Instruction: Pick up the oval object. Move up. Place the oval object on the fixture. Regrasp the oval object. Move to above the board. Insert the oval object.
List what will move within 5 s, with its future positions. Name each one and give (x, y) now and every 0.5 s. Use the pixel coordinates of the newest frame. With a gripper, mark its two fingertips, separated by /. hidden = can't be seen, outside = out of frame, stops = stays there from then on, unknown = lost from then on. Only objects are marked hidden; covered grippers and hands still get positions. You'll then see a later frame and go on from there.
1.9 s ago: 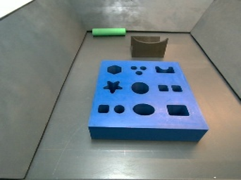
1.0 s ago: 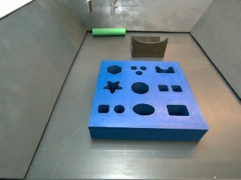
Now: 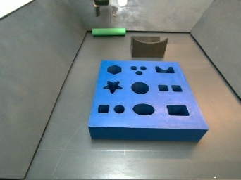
green oval peg: (109, 32) (109, 32) (109, 32) (109, 32) (110, 33) (110, 33) (110, 33) (110, 35) (109, 36) stops
gripper: (113, 23)/(100, 17) (118, 29)/(108, 22) (117, 33)/(110, 25) (116, 36)/(110, 28) (117, 41)/(112, 32) (118, 42)/(114, 33) (118, 42)/(114, 33) (117, 39)/(115, 34) stops

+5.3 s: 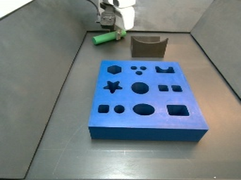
green oval peg: (109, 37) (110, 29) (109, 20) (107, 9) (106, 1) (119, 3) (131, 5) (143, 3) (150, 1) (149, 1) (150, 11)
gripper: (118, 39)/(113, 36) (118, 31)/(113, 29) (119, 23)/(114, 20) (119, 10)/(114, 8) outside (130, 2)/(121, 0) (141, 5)/(130, 4) (150, 6)/(138, 6) (155, 2)/(144, 3) (156, 2)/(145, 2) (154, 19)/(144, 18)

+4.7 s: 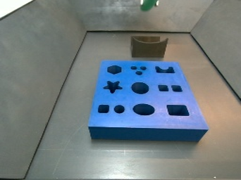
green oval peg: (149, 1) (150, 18) (151, 31) (151, 37) stops
gripper: (156, 5)/(145, 5) (154, 26)/(144, 26) (154, 41)/(144, 41) (160, 42)/(139, 41) (163, 28)/(141, 27) (163, 15)/(140, 14) (153, 16)/(129, 15) (140, 20)/(116, 19) (130, 36)/(107, 32) (127, 43)/(109, 32) (126, 44)/(113, 28)

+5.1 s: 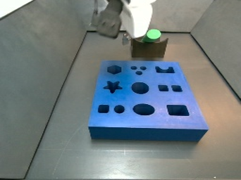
green oval peg: (151, 38) (151, 38) (151, 38) (151, 38) (151, 38) (151, 38) (151, 38) hidden (151, 38) (153, 24) (154, 6)
gripper: (125, 44)/(113, 28) (123, 44)/(118, 22) (119, 44)/(121, 19) (117, 44)/(120, 19) (118, 43)/(119, 19) (126, 43)/(126, 18) (136, 43)/(137, 19) (144, 44)/(144, 19) (150, 44)/(151, 19) (153, 26)/(153, 15) (157, 8)/outside

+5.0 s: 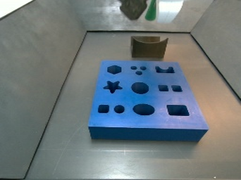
green oval peg: (154, 6) (153, 0) hidden (129, 1) (110, 3) (113, 5) (117, 8) (123, 12) (131, 22) (140, 32) (146, 41)
gripper: (157, 8)/outside outside outside outside outside outside outside outside outside outside (169, 7)/(138, 2)

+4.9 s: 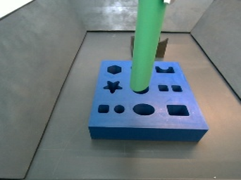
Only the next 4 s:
green oval peg: (147, 40) (144, 45) (145, 49) (153, 55) (156, 60) (159, 66) (157, 73) (157, 80) (157, 85)
gripper: (170, 4)/outside (162, 17)/(138, 9) (155, 30)/(140, 20) (165, 40)/(156, 29) (173, 41)/(165, 31) (165, 56)/(158, 45) (159, 67)/(153, 55) (166, 69)/(160, 58) (156, 89)/(152, 77)

